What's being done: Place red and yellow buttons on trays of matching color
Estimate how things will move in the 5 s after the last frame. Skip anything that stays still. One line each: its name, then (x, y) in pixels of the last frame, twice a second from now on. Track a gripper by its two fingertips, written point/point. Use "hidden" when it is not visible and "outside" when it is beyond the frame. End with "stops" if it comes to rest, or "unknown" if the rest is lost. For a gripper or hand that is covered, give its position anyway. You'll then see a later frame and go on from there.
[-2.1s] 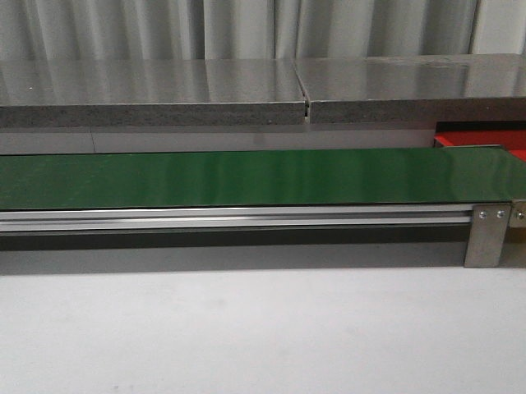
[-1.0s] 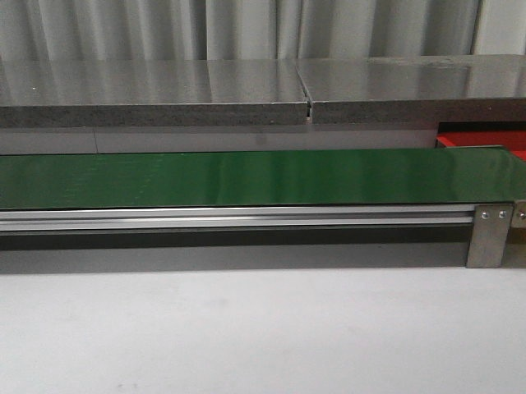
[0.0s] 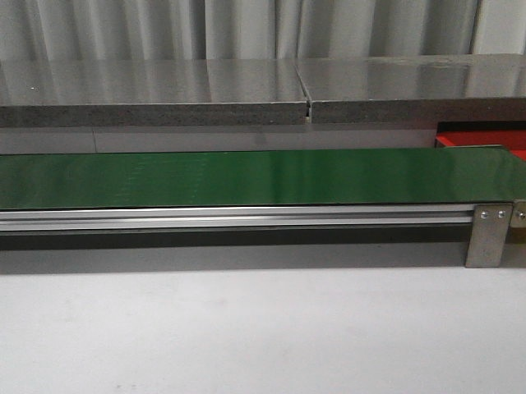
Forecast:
yellow push button: hidden hidden hidden hidden hidden hidden (7, 158) (23, 152) (50, 152) (76, 151) (103, 150)

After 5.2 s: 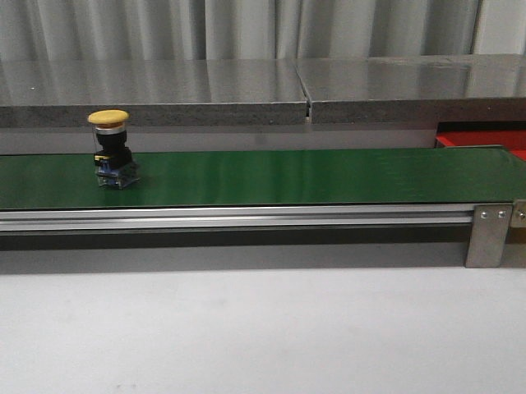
yellow push button: (113, 150) (144, 149) (171, 149) (198, 148) (222, 148) (248, 148) (275, 147) (302, 147) (332, 146) (360, 145) (387, 144)
red push button: hidden hidden hidden hidden (2, 161) (12, 159) (29, 156) (51, 153) (80, 152) (109, 151) (137, 150)
robot's right gripper: outside outside outside outside outside outside outside outside outside (440, 52)/(497, 47) (375, 102)/(424, 99)

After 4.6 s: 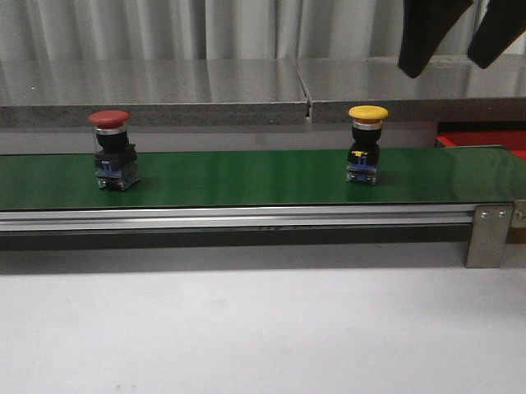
yellow push button: (365, 144) (393, 144) (407, 135) (486, 96) hidden hidden hidden hidden hidden hidden hidden
red push button: (114, 151) (142, 150) (169, 150) (195, 150) (223, 149) (250, 148) (278, 148) (305, 147) (335, 146) (363, 146) (392, 145)
robot's right gripper: (421, 61)/(476, 57) (370, 114)/(417, 110) (390, 132)/(417, 129) (459, 72)/(489, 71) outside outside outside outside outside (438, 57)/(489, 63) (387, 123)/(429, 122)

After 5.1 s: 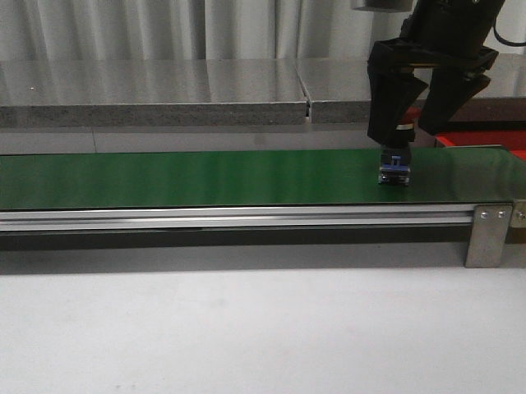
red push button: (398, 145) (410, 126) hidden hidden hidden hidden hidden hidden hidden hidden hidden
robot's right gripper: (387, 129)/(428, 126) (399, 113)/(423, 111) (505, 67)/outside outside outside outside (519, 31)/(519, 31) outside outside outside outside

